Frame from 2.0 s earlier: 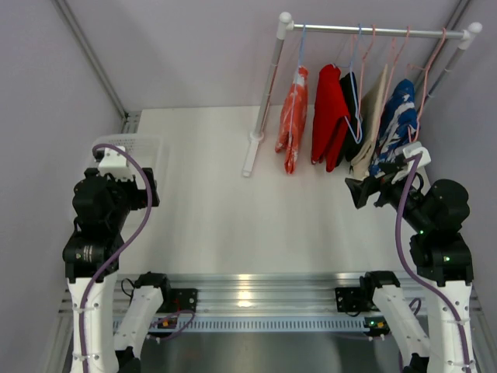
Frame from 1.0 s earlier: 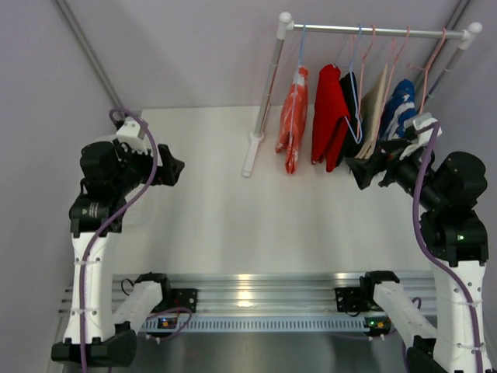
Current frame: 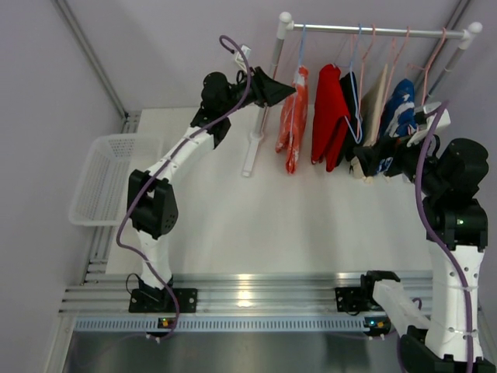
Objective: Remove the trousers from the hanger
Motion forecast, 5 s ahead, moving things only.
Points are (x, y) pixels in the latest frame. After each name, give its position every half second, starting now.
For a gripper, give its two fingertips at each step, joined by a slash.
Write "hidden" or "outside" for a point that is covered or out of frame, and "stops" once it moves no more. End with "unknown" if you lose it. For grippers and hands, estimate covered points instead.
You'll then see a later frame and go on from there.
red and white patterned trousers: (293, 118) (293, 118) (295, 130) (297, 129) (300, 128) (306, 126) (297, 142) (285, 162) (270, 178) (275, 181) (267, 176)
light blue wire hanger: (297, 89) (297, 89) (301, 87) (305, 86) (309, 85) (311, 81) (299, 97) (286, 118) (274, 136) stops
robot's left gripper: (286, 87)/(293, 88) (298, 96)/(304, 95) (312, 103)/(313, 103) (316, 96)/(316, 96) (320, 93)/(320, 93) (318, 99)/(318, 99) (304, 115)/(304, 115) (288, 144)/(288, 144) (279, 157)/(279, 157) stops
robot's right gripper: (356, 148)/(386, 139) (356, 147)/(386, 139) (355, 147)/(385, 140) (356, 148)/(385, 140) (355, 149)/(384, 142) (353, 150)/(382, 142) (347, 141)/(370, 134) (315, 130)/(327, 126) (274, 115)/(281, 113) (252, 122)/(257, 122) (253, 122)/(254, 123)

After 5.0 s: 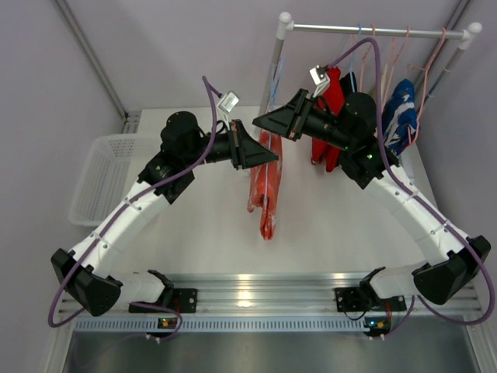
red and white patterned trousers: (266, 176) (271, 174) (267, 175) (269, 176) (269, 174) (270, 174) (270, 175) (270, 174) (269, 171) (269, 172) (258, 149)
light blue wire hanger: (271, 135) (270, 135) (268, 133) (268, 130) (269, 128) (269, 128) (270, 128) (270, 128) (275, 127) (289, 128) (292, 136)
robot's left gripper: (277, 155)/(277, 155) (277, 155)/(277, 155) (246, 141)/(264, 156) (208, 175)/(232, 194) (235, 180)/(257, 204) (243, 166)/(267, 188) (250, 168)/(273, 192) (248, 166)/(272, 186) (258, 169)/(261, 171) (257, 168)/(258, 169) (249, 137)/(250, 138)
robot's right gripper: (253, 122)/(254, 123) (249, 125)/(249, 126) (247, 130)/(247, 130) (248, 123)/(248, 123) (248, 119)/(248, 119) (248, 120)/(248, 120) (248, 119)/(248, 119) (249, 118)/(249, 118) (253, 118)/(253, 118) (280, 133)/(280, 133) (283, 146)/(283, 146)

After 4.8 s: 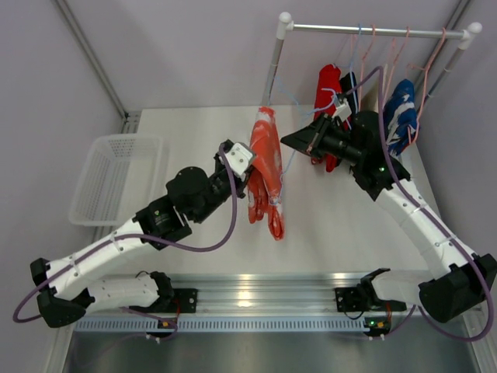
red and white patterned trousers: (266, 173) (248, 117) (155, 87) (101, 155) (89, 185) (118, 176) (130, 173) (134, 172) (136, 171) stops
light blue wire hanger: (294, 132) (290, 142) (289, 143) (288, 141) (288, 139) (287, 136) (300, 127) (317, 112) (318, 92) (306, 74) (299, 67)
robot's left gripper: (255, 158)/(256, 159) (224, 94)/(226, 95) (123, 64)/(125, 64) (69, 143)/(70, 142) (74, 175)/(76, 174) (114, 153)/(116, 153) (108, 135)/(137, 132) (102, 124)/(138, 125) (122, 151)/(154, 151) (128, 162)/(159, 160) (131, 169)/(161, 166)
robot's right gripper: (282, 140)/(282, 140) (285, 151)/(285, 151) (286, 151)/(286, 151) (285, 149)/(285, 149) (284, 151)/(284, 151) (285, 146)/(285, 146) (296, 150)/(296, 150) (320, 153)/(320, 153) (314, 100)/(314, 100) (299, 81)/(299, 81) (293, 75)/(293, 75)

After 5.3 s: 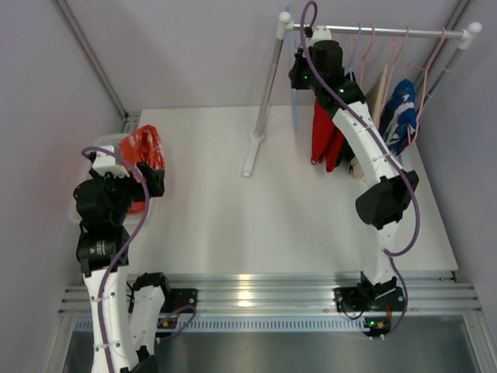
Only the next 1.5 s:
light blue wire hanger: (295, 66) (300, 78) stops
robot's left gripper: (131, 173)/(161, 170) (136, 173)/(165, 170) (148, 159)/(174, 162) (176, 143)/(204, 152)
robot's right gripper: (288, 75)/(288, 75) (282, 91)/(307, 89) (314, 116)/(344, 110) (348, 160)/(381, 152)

